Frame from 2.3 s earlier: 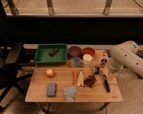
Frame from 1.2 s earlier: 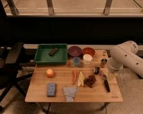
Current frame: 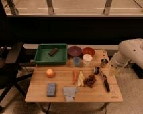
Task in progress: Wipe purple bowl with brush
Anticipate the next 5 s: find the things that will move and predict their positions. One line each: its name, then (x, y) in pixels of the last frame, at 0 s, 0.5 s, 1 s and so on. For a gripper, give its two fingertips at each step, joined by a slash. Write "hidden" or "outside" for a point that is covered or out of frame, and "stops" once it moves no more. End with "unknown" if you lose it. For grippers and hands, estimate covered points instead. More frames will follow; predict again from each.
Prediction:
black-handled dish brush: (103, 78) (103, 78) (103, 78) (103, 78) (103, 78) (103, 78) (103, 78) (102, 79) (101, 79) (102, 76) (103, 70)
bunch of dark grapes: (90, 81) (90, 81) (90, 81) (90, 81) (90, 81) (90, 81) (90, 81) (90, 81) (90, 83) (89, 86) (89, 86)
robot's right gripper: (111, 76)/(111, 63) (109, 72)/(112, 62) (108, 72)/(111, 62) (108, 73)/(113, 63) (106, 75)/(112, 67) (105, 77)/(111, 70) (103, 81)/(109, 75) (103, 83)/(107, 79) (104, 82)/(105, 82) (106, 79)/(106, 78) (107, 69)/(107, 68)

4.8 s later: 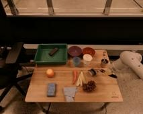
black-handled dish brush: (102, 73) (103, 65) (105, 58) (101, 47) (93, 42) (91, 41) (90, 40) (86, 43) (83, 47) (83, 49) (82, 48)
robot's right gripper: (107, 73)/(107, 72) (108, 63)/(109, 63) (109, 59)/(110, 58) (106, 47)/(107, 46) (98, 39)/(98, 39) (97, 40)/(97, 39) (96, 39)/(96, 38) (91, 41)/(91, 41) (86, 46)/(86, 45) (85, 46)/(85, 46) (87, 46)/(87, 46)

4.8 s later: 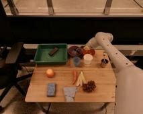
black-handled dish brush: (83, 49) (82, 47) (79, 48) (84, 49) (84, 48) (81, 47) (84, 49) (86, 48) (86, 49) (86, 50) (85, 48)
robot's right gripper: (86, 47)/(86, 46) (86, 44)/(86, 44) (83, 45)/(84, 45) (89, 47)/(89, 46) (89, 44)/(89, 43) (85, 44)/(85, 43) (88, 47)/(88, 46) (90, 45)/(91, 45) (87, 44)/(87, 44) (88, 47)/(88, 47) (91, 46)/(91, 46)

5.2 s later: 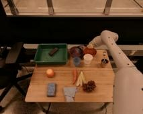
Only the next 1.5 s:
black-handled dish brush: (85, 47) (81, 48) (84, 50) (84, 49)
robot's right gripper: (89, 45)/(90, 45) (85, 46)/(85, 45) (87, 48)/(88, 47) (89, 47)/(89, 46)

